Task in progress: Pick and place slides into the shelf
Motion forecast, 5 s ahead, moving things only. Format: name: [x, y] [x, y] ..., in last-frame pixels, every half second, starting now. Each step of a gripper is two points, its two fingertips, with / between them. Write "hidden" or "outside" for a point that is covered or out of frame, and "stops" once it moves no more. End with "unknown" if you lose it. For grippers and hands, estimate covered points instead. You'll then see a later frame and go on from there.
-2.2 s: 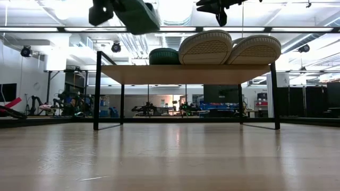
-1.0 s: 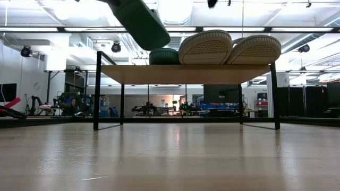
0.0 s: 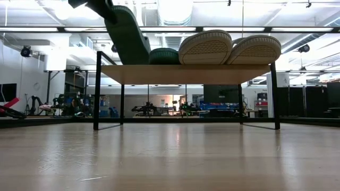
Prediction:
green slide sandal: [129, 38] [129, 42] [130, 46] [129, 52] [129, 56] stops
robot's left gripper: [117, 20]/[116, 21] [119, 28]/[118, 30] [124, 36]/[123, 37] [117, 40]/[111, 43] [112, 28]/[101, 21] outside outside outside [73, 0]/[73, 0] [75, 32]/[75, 32] [76, 41]/[76, 41]

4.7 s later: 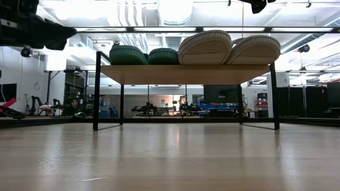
robot's left gripper: [74, 37]/[74, 37] [77, 42]/[77, 42] [82, 46]/[82, 46] [80, 40]/[80, 40] [79, 31]/[79, 31] [75, 32]/[75, 32] [71, 35]/[71, 35] [67, 40]/[67, 40] stops
robot's right gripper: outside outside [246, 25]/[245, 27] [269, 33]/[269, 33] [271, 26]/[271, 26] [280, 30]/[280, 30] [283, 36]/[283, 36] [286, 35]/[286, 35] stops

